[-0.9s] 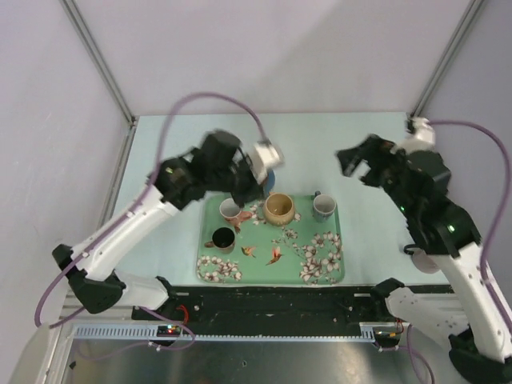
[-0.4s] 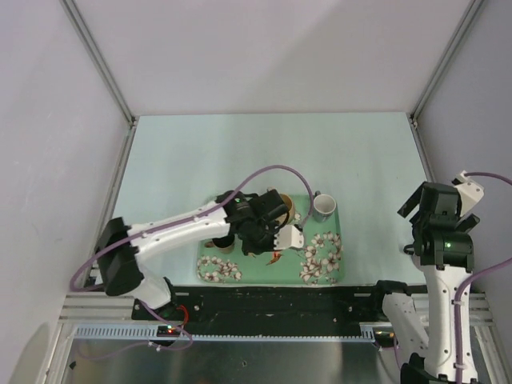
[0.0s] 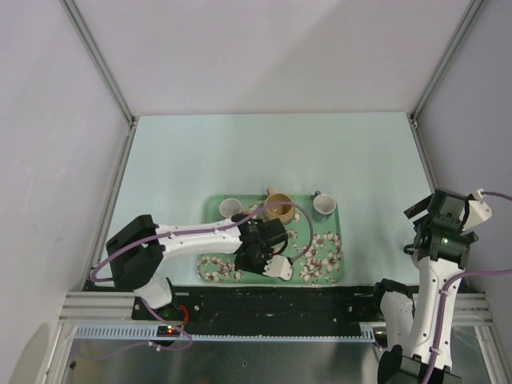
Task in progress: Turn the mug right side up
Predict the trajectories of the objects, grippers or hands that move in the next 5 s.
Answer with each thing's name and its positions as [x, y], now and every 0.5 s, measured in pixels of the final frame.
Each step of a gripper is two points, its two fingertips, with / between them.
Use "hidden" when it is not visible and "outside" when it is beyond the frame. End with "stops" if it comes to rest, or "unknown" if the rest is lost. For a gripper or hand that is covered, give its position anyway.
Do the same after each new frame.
pink mug with black handle: [426, 258] [426, 258] hidden [426, 258] hidden [369, 190] hidden hidden hidden [309, 144] [284, 145]
robot's left gripper: [246, 267]/[245, 269] [254, 256]/[249, 267] [263, 241]/[256, 266] [259, 244]/[251, 268] [259, 237]/[252, 263] [252, 212]/[250, 239] [252, 210]/[250, 238] [251, 208]/[250, 237] [251, 148]/[265, 180] [271, 138]/[277, 171] [283, 156]/[283, 159]
robot's right gripper: [418, 214]/[439, 242] [423, 237]/[431, 267] [415, 242]/[419, 265] [412, 240]/[413, 246] [389, 215]/[391, 218] [351, 205]/[354, 206] [354, 212]/[370, 216] [361, 204]/[364, 204] [363, 160]/[366, 161] [295, 170]/[296, 168] [261, 164]/[262, 162]

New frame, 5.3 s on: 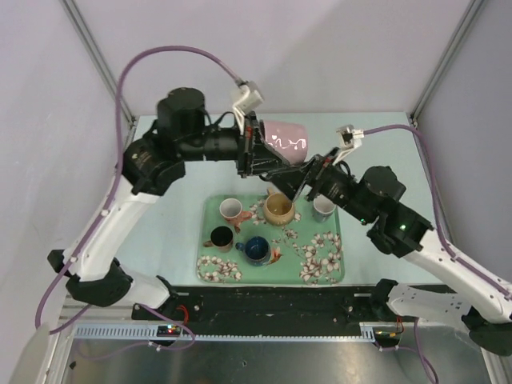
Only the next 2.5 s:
pink mug with black handle: [283, 143] hidden hidden hidden [302, 247] [302, 247]
robot's left gripper: [288, 161]/[289, 163] [294, 245]/[294, 248] [292, 263]/[291, 266] [303, 237]/[294, 263] [222, 156]/[245, 180] [150, 210]/[178, 206]
robot's right gripper: [269, 171]/[287, 165] [397, 195]/[423, 215] [392, 202]/[418, 220] [386, 202]/[413, 220] [376, 202]/[401, 217] [371, 207]/[397, 220]

